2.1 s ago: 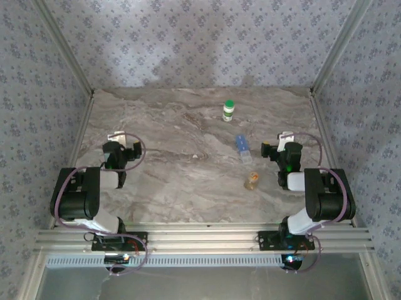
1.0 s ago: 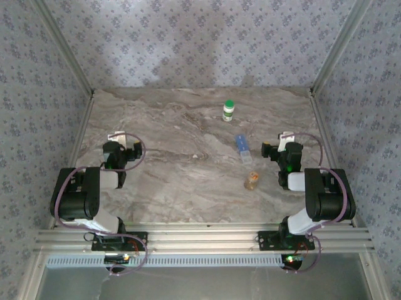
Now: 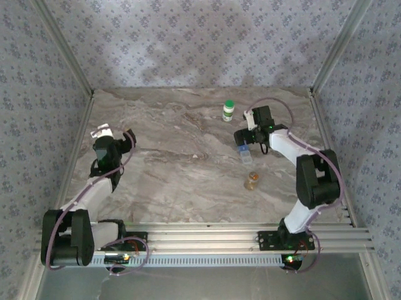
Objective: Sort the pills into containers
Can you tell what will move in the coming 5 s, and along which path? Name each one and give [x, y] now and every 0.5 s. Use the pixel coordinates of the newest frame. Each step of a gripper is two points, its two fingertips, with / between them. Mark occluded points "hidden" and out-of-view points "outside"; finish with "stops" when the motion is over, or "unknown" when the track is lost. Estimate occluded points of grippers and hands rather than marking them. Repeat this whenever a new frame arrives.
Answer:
blue and clear pill organizer: [243, 149] [244, 150] [244, 151] [223, 157] [221, 157] [221, 157] [221, 157] [221, 157] [219, 156] [217, 156] [216, 155]
robot's left gripper: [106, 140]/[127, 131] [113, 139]/[133, 132] [114, 139]/[134, 132] [115, 139]/[135, 132] [117, 139]/[136, 132] [151, 127]/[172, 129] [186, 134]/[199, 149] [198, 145]/[205, 159] [199, 147]/[205, 161] [201, 153]/[205, 164] [201, 155]/[204, 162]
robot's right gripper: [239, 137]/[257, 132] [234, 143]/[246, 137] [234, 147]/[239, 143] [215, 162]/[215, 156] [210, 158]/[210, 145] [235, 134]/[248, 132] [235, 153]/[244, 154] [231, 156]/[239, 157] [228, 153]/[233, 154] [226, 152]/[231, 153] [225, 152]/[230, 152]

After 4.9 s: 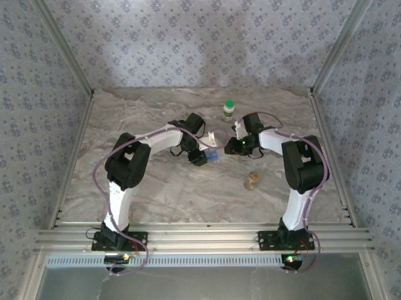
blue and clear pill organizer: [216, 156] [214, 154] [212, 153] [212, 153] [212, 153] [212, 153] [211, 153] [209, 151] [211, 143] stops
robot's left gripper: [202, 155]/[204, 163] [201, 155]/[203, 160] [198, 152]/[201, 157] [194, 146]/[200, 152] [198, 145]/[204, 157] [195, 141]/[201, 153] [190, 138]/[197, 149] [182, 114]/[195, 126] [157, 120]/[179, 126] [137, 134]/[160, 133] [143, 143]/[165, 143]
robot's right gripper: [225, 152]/[230, 152] [224, 151]/[229, 151] [222, 149]/[228, 149] [222, 149]/[228, 149] [222, 149]/[227, 149] [222, 149]/[227, 149] [221, 149]/[227, 149] [221, 146]/[226, 148] [223, 139]/[229, 141] [228, 115]/[239, 116] [232, 113]/[244, 113]

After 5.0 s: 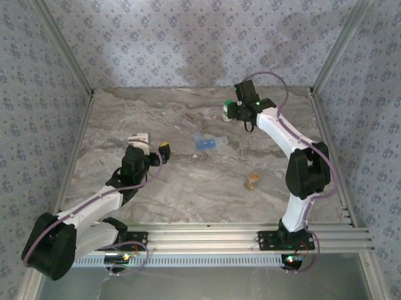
clear bottle of yellow pills: [251, 181] [251, 181] [251, 182] [251, 183] [250, 183] [244, 172] [229, 154] [207, 145] [201, 146] [200, 148] [200, 150]
robot's left gripper: [143, 143]/[165, 143] [145, 144]/[167, 144] [146, 144]/[168, 144] [147, 143]/[168, 144] [148, 144]/[169, 145] [150, 143]/[172, 144] [166, 137]/[186, 146] [189, 141]/[200, 160] [196, 140]/[204, 158] [199, 143]/[204, 157] [201, 146]/[205, 157]
robot's right gripper: [232, 112]/[244, 112] [243, 156]/[257, 154] [244, 176]/[257, 173] [248, 181]/[259, 179] [247, 181]/[257, 180] [246, 178]/[252, 176] [231, 145]/[237, 143] [212, 140]/[218, 138] [205, 141]/[209, 139] [203, 146]/[207, 143] [205, 147]/[208, 144]

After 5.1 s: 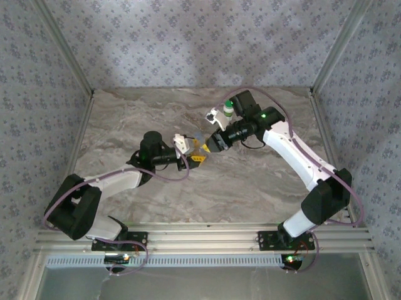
clear bottle of yellow pills: [200, 150] [199, 151] [195, 145] [190, 140] [189, 139] [192, 145] [196, 143] [197, 137] [193, 131] stops
small amber bottle cap: hidden [208, 146] hidden hidden hidden [200, 138] [205, 137] [204, 131] hidden hidden hidden
robot's left gripper: [202, 146]/[205, 157] [203, 151]/[204, 162] [197, 147]/[200, 158] [191, 136]/[197, 146] [191, 134]/[197, 143] [197, 143]/[199, 153] [201, 143]/[202, 155] [197, 132]/[201, 143] [195, 127]/[201, 136] stops
robot's right gripper: [205, 147]/[209, 143] [207, 155]/[206, 145] [202, 147]/[205, 127] [193, 122]/[207, 119] [190, 129]/[196, 128] [196, 142]/[197, 137] [201, 151]/[199, 135] [202, 136]/[211, 117] [196, 117]/[211, 113] [192, 120]/[202, 119] [194, 119]/[200, 119]

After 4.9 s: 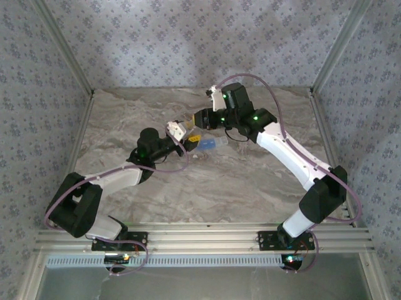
clear bottle of yellow pills: [190, 129] [189, 131] [192, 143] [192, 139] [191, 135] [189, 131] [187, 131] [187, 132] [192, 142] [192, 141] [176, 145]
small amber bottle cap: hidden hidden [200, 136] [199, 131] [198, 127] hidden hidden hidden [204, 138] [211, 133] hidden
robot's left gripper: [193, 126]/[200, 135] [193, 129]/[199, 139] [198, 140]/[201, 151] [200, 144]/[202, 155] [199, 142]/[202, 152] [191, 128]/[197, 138] [190, 128]/[197, 137] [190, 130]/[197, 139] [198, 145]/[200, 156] [197, 142]/[200, 152] [174, 136]/[183, 143]
robot's right gripper: [194, 119]/[200, 118] [193, 124]/[198, 121] [195, 138]/[197, 132] [193, 147]/[195, 133] [197, 124]/[207, 112] [192, 120]/[206, 118] [188, 121]/[197, 120] [188, 124]/[194, 122] [198, 144]/[197, 136] [205, 140]/[205, 131] [212, 130]/[217, 124]

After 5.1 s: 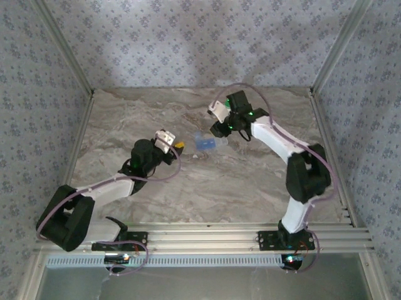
clear bottle of yellow pills: [174, 146] [171, 150] [174, 151] [178, 152] [183, 153] [187, 154] hidden hidden hidden hidden hidden
robot's left gripper: [173, 136]/[182, 142] [169, 139]/[178, 145] [173, 142]/[182, 148] [176, 144]/[184, 150] [181, 150]/[189, 158] [182, 149]/[187, 158] [180, 151]/[184, 160] [181, 148]/[183, 157] [181, 146]/[183, 156] [182, 146]/[183, 156] [182, 142]/[182, 152]
robot's right gripper: [212, 130]/[217, 124] [213, 132]/[218, 127] [214, 137]/[219, 132] [215, 144]/[221, 141] [221, 136]/[227, 133] [227, 144]/[233, 142] [228, 139]/[234, 136] stops

